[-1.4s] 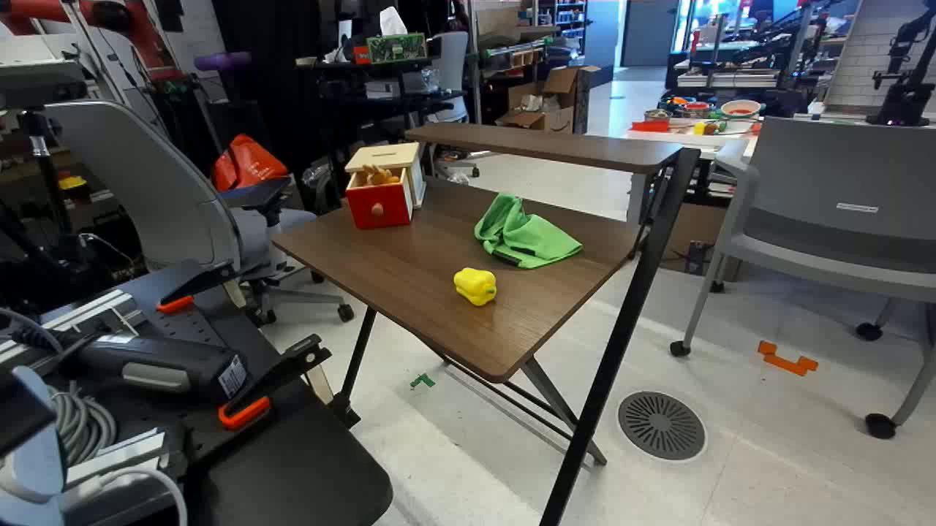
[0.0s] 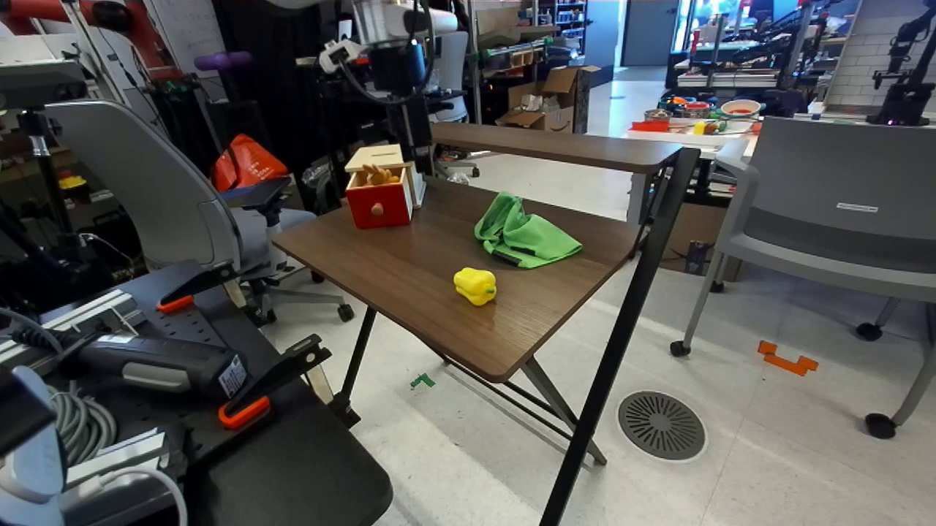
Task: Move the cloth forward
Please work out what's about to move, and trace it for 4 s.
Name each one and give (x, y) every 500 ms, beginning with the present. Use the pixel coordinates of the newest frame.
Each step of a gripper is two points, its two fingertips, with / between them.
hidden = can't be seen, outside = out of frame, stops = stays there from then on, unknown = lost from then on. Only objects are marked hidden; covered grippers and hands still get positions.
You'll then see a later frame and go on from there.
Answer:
green cloth: (525, 234) (525, 234) (525, 234) (525, 236) (524, 240) (510, 237) (483, 239) (438, 246) (404, 254)
gripper: (422, 169)/(409, 161) (484, 198)/(465, 185) (525, 200)/(503, 187) (544, 222)/(522, 208) (537, 245)/(515, 230) (523, 245)/(502, 229) (497, 250)/(478, 232) (451, 254)/(433, 238) (411, 267)/(396, 251)

